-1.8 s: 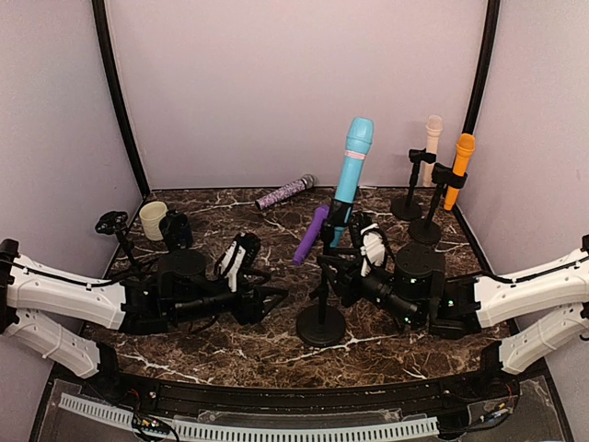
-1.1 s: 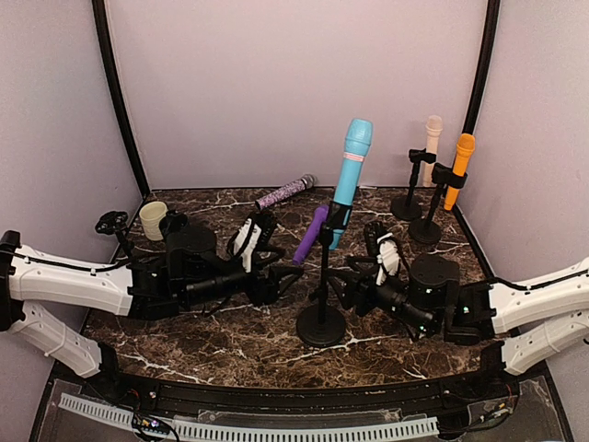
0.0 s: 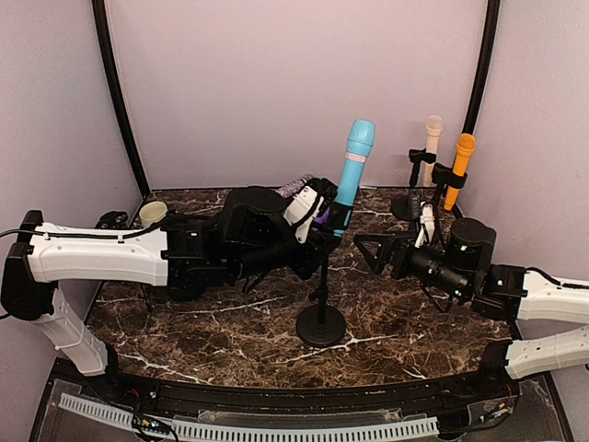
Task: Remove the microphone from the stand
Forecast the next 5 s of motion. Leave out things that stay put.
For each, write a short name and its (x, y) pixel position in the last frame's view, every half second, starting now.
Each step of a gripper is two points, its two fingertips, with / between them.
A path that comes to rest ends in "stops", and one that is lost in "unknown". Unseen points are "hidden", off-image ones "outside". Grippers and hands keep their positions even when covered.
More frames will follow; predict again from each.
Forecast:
blue microphone: (352, 177) (348, 201) (342, 220) (340, 225) (341, 227) stops
black microphone stand with small clip: (324, 290) (319, 298) (316, 307) stops
left gripper: (339, 242)/(327, 230) (327, 265)/(320, 254) (322, 283)/(316, 272) (322, 280)/(315, 271) (322, 277)/(316, 268) (320, 281)/(315, 272) stops
right gripper: (353, 239)/(383, 234) (363, 221)/(390, 219) (350, 221)/(373, 222) (340, 217)/(359, 219) (333, 215)/(350, 216) (329, 220)/(344, 219) stops

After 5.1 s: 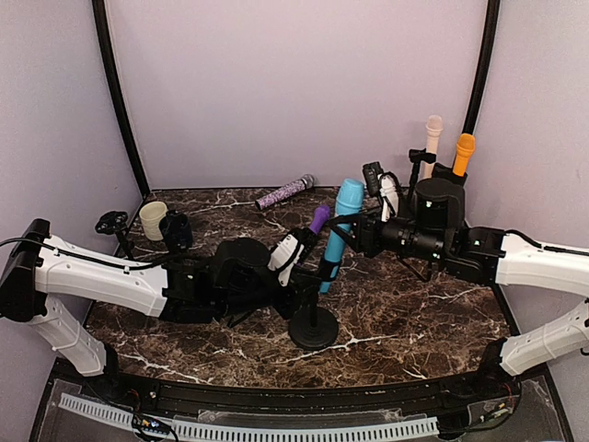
blue microphone: (341, 231) (344, 223) (347, 215) (376, 182) (392, 195) (386, 227) (379, 237) (376, 238) (373, 239) (371, 242) (369, 247)
black microphone stand with small clip: (316, 310) (316, 310) (316, 310) (316, 309) (316, 308) (316, 308) (316, 308) (316, 308) (316, 308) (314, 305) (301, 298)
left gripper: (320, 285)/(315, 275) (320, 285)/(315, 275) (320, 285)/(315, 275) (322, 284)/(315, 275) (321, 294)/(312, 282) (307, 299)/(289, 280) (295, 319)/(277, 297) (308, 319)/(293, 298) (316, 318)/(304, 300) (314, 313)/(304, 298) (301, 302)/(291, 292)
right gripper: (328, 221)/(342, 216) (332, 212)/(346, 207) (336, 203)/(351, 198) (367, 168)/(385, 168) (384, 180)/(401, 183) (380, 212)/(396, 212) (374, 220)/(391, 219) (371, 222)/(387, 220) (367, 224)/(385, 222) (367, 227)/(383, 225) (365, 231)/(381, 229)

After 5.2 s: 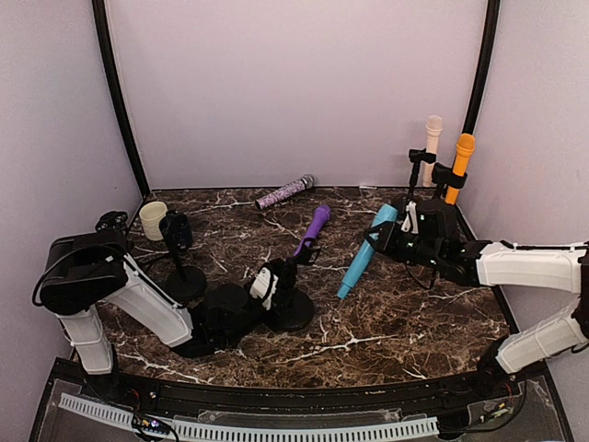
blue microphone: (368, 249) (359, 253) (335, 247) (336, 246) (326, 240) (312, 236) (305, 235) (301, 234) stops
black microphone stand with small clip: (292, 294) (244, 275) (226, 269) stops
purple microphone: (312, 234) (312, 234) (312, 234) (312, 234) (308, 233) (296, 231) (280, 229) (272, 228) stops
left gripper: (293, 296)/(282, 287) (245, 278)/(234, 272) (228, 271)/(217, 265) (233, 271)/(217, 262) (231, 268)/(213, 256) (227, 259)/(207, 247) (225, 254)/(205, 241) (226, 245)/(206, 234) (231, 235)/(208, 226) (229, 231)/(208, 223) (227, 230)/(206, 222)
right gripper: (364, 233)/(380, 230) (353, 239)/(370, 235) (333, 233)/(349, 228) (332, 232)/(349, 226) (330, 223)/(345, 216) (339, 212)/(353, 203) (367, 202)/(384, 196) (395, 204)/(411, 199) (423, 217)/(435, 209) (448, 188)/(460, 181) (441, 170)/(454, 167)

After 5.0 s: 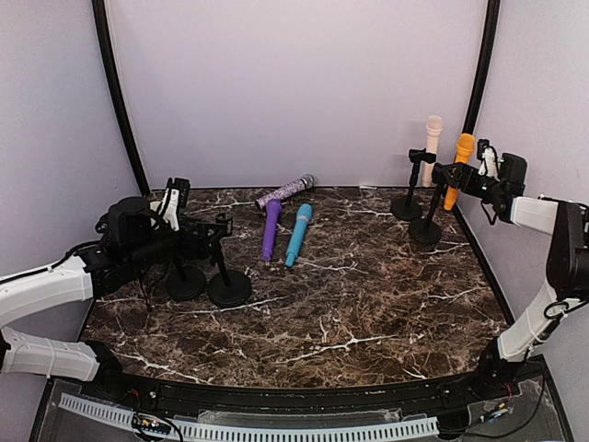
orange microphone: (459, 168) (457, 172) (456, 174) (456, 174) (453, 177) (452, 178) (447, 174) (408, 181) (354, 202) (310, 220) (309, 236)
black microphone stand with large clip: (433, 210) (430, 213) (429, 215) (429, 215) (428, 217) (427, 219) (420, 219) (379, 238) (330, 270) (295, 293) (298, 307)
left gripper: (227, 230)/(206, 222) (227, 229)/(205, 221) (227, 230)/(206, 221) (227, 230)/(207, 222) (227, 230)/(207, 222) (227, 229)/(206, 221) (226, 223)/(205, 212) (236, 229)/(217, 212) (241, 246)/(227, 225) (239, 259)/(229, 235) (253, 269)/(243, 246)
right gripper: (441, 168)/(454, 166) (442, 179)/(454, 175) (441, 184)/(453, 180) (439, 187)/(451, 182) (436, 188)/(448, 185) (436, 186)/(448, 183) (430, 182)/(443, 179) (392, 194)/(404, 190) (339, 221)/(350, 215) (297, 242)/(307, 235) (298, 258)/(308, 246)

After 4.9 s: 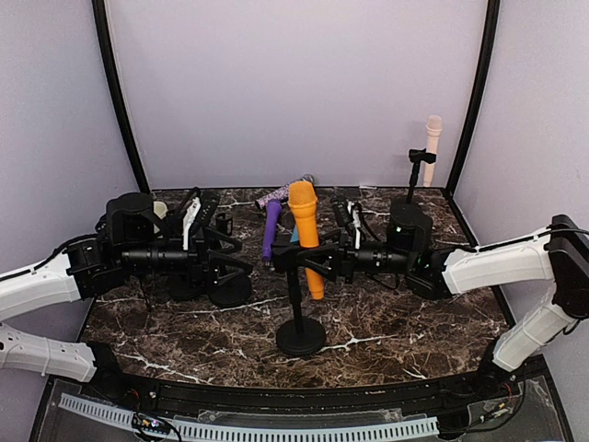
orange microphone: (307, 235) (323, 246) (333, 256) (333, 258) (335, 258) (335, 257) (333, 256) (332, 273) (332, 284) (332, 285) (335, 280)
black microphone stand with large clip: (297, 307) (302, 313) (309, 320) (315, 321) stops
left gripper: (252, 269)/(242, 245) (260, 273)/(249, 250) (286, 292)/(274, 263) (308, 298)/(292, 266) (324, 310)/(305, 285) (321, 305)/(308, 287) (322, 299)/(311, 286) stops
right gripper: (296, 257)/(306, 245) (309, 269)/(324, 254) (321, 278)/(342, 253) (333, 273)/(348, 248) (334, 264)/(351, 240) (329, 252)/(350, 229) (326, 251)/(349, 229) (319, 247)/(343, 226) (317, 253)/(341, 236) (320, 269)/(341, 256) (324, 260)/(344, 249)

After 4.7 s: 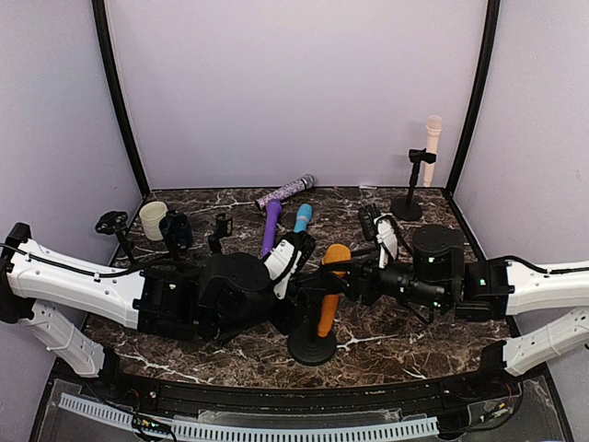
blue microphone: (299, 234) (299, 234) (299, 234) (299, 234) (299, 234) (299, 234) (299, 234) (299, 234) (294, 233) (285, 232) (283, 232)
orange microphone: (332, 286) (338, 275) (343, 258) (347, 219) (355, 187) (364, 196) (341, 233) (330, 243) (322, 252) (314, 257) (311, 258)
black microphone stand with large clip: (315, 321) (317, 319) (318, 316) (318, 310) (302, 299) (261, 281) (254, 276) stops
left gripper: (320, 298)/(311, 287) (323, 296)/(313, 285) (324, 292)/(314, 281) (326, 283)/(315, 273) (309, 268)/(298, 259) (263, 249)/(251, 241) (255, 244)/(244, 236) (252, 245)/(234, 230) (232, 255)/(211, 239) (213, 268)/(195, 254) (213, 269)/(195, 255)
right gripper: (321, 268)/(341, 256) (327, 253)/(347, 243) (332, 231)/(352, 223) (338, 186)/(359, 182) (349, 150)/(369, 147) (360, 162)/(377, 157) (343, 197)/(358, 193) (332, 209)/(347, 202) (324, 214)/(338, 200) (343, 181)/(358, 169) (405, 157)/(418, 145)

